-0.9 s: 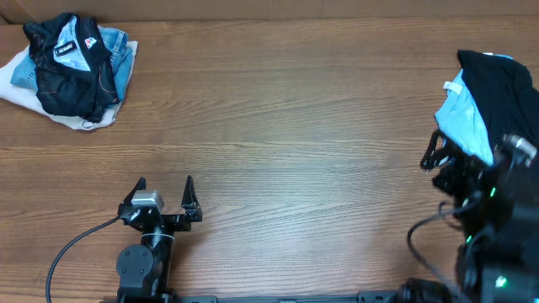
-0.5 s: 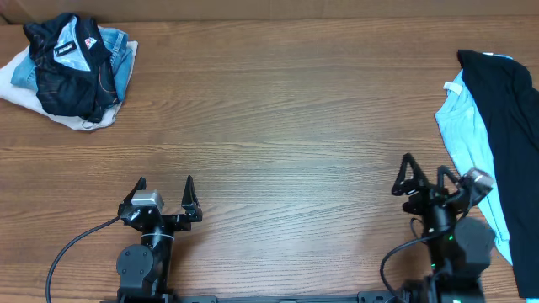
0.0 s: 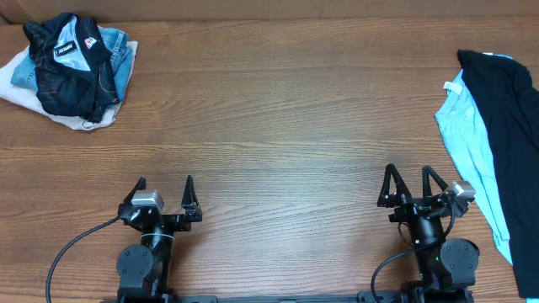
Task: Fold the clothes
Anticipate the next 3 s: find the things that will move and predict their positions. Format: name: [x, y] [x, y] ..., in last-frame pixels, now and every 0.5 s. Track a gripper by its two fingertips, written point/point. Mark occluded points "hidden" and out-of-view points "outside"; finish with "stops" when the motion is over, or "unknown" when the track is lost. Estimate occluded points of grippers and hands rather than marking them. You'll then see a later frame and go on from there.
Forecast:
robot's right gripper: [389, 167]/[425, 168] [387, 168]/[426, 166] [384, 168]/[423, 166] [373, 176]/[416, 167] stops

